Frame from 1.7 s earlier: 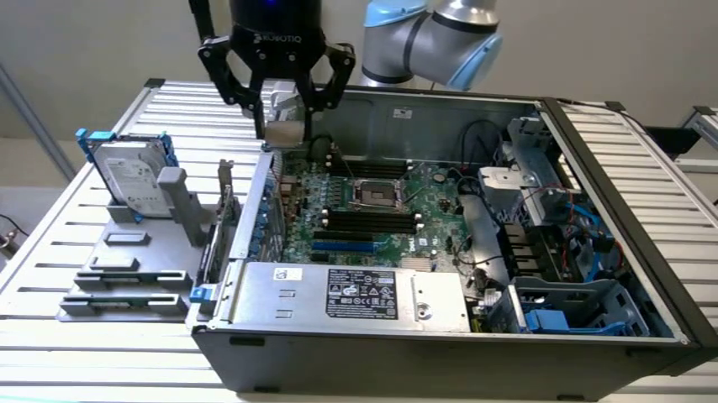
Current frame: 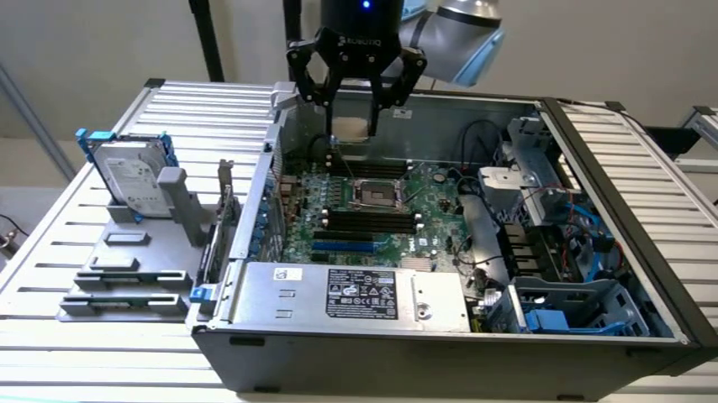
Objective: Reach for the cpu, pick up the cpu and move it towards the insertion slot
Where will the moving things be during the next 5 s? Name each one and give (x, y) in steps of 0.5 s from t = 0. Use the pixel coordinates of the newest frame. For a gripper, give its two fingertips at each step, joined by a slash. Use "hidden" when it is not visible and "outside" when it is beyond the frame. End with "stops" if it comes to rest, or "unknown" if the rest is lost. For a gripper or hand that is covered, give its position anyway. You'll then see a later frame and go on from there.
square silver cpu: (350, 129) (362, 126) (371, 121) (376, 117) (380, 112) (383, 110) (385, 110) stops
gripper: (372, 137)/(336, 135) (383, 133)/(348, 131) (392, 129)/(358, 127) (396, 123)/(363, 121) (397, 117)/(365, 115) (401, 114)/(370, 112) stops

